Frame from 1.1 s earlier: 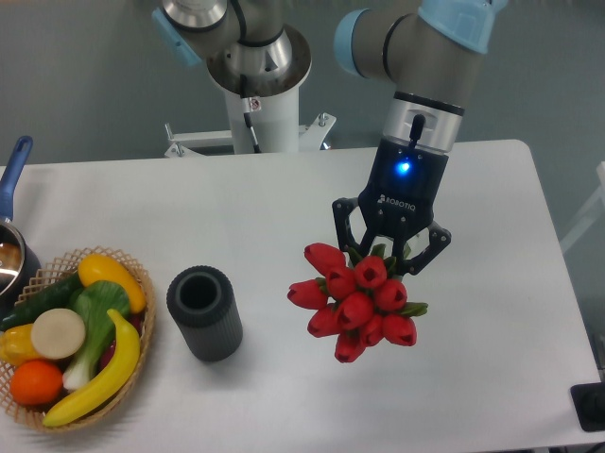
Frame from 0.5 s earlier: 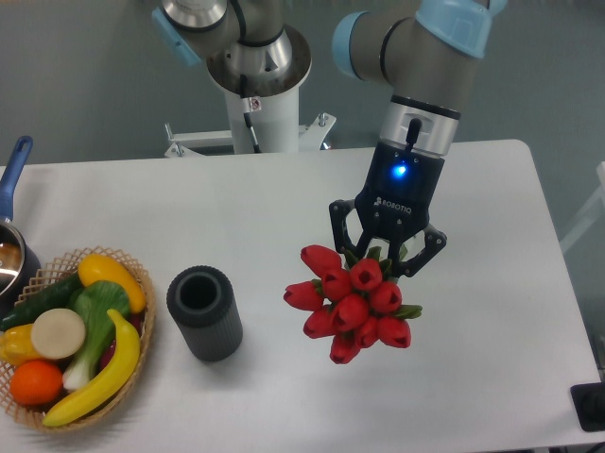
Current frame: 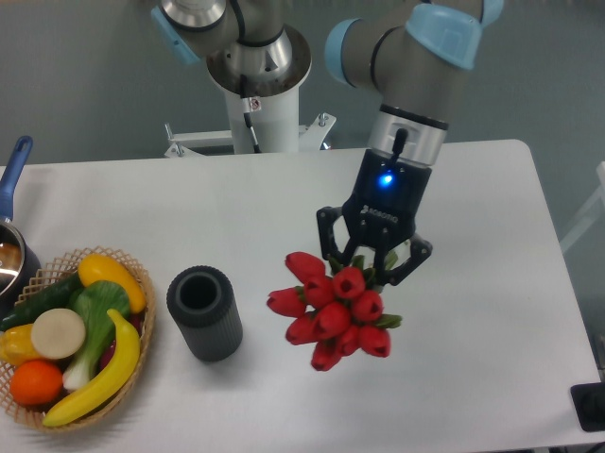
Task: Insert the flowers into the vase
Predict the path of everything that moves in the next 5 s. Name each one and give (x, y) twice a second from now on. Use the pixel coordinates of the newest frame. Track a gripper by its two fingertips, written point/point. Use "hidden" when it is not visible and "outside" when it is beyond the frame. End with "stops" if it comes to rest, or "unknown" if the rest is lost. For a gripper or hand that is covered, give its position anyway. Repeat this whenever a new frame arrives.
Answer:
red tulip bouquet: (336, 307) (273, 289) (212, 256) (144, 214) (104, 191) (93, 183) (104, 193) (123, 211) (140, 230) (159, 243) (172, 255)
gripper: (365, 309)/(338, 298) (310, 313)/(284, 300) (246, 291)/(223, 271) (163, 257)/(147, 233) (115, 234)/(103, 209) (109, 233)/(97, 207) (119, 241)/(106, 215) (137, 256)/(124, 230) (149, 272)/(136, 247) (171, 278)/(157, 253) (176, 283)/(162, 258)

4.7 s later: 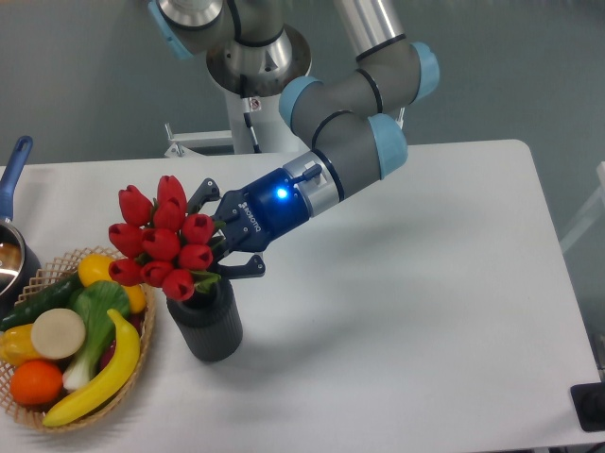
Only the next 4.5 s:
red tulip bouquet: (168, 247) (175, 261) (182, 270) (188, 274) (195, 278) (199, 281) (200, 285) (199, 291) stops
gripper: (175, 277)/(160, 253) (180, 290)/(166, 266) (184, 299)/(170, 274) (192, 305)/(173, 273) (206, 313)/(176, 265) (211, 313)/(176, 259) (217, 315)/(181, 264) (226, 318)/(190, 270) (240, 303)/(201, 259) (318, 283)/(272, 252)

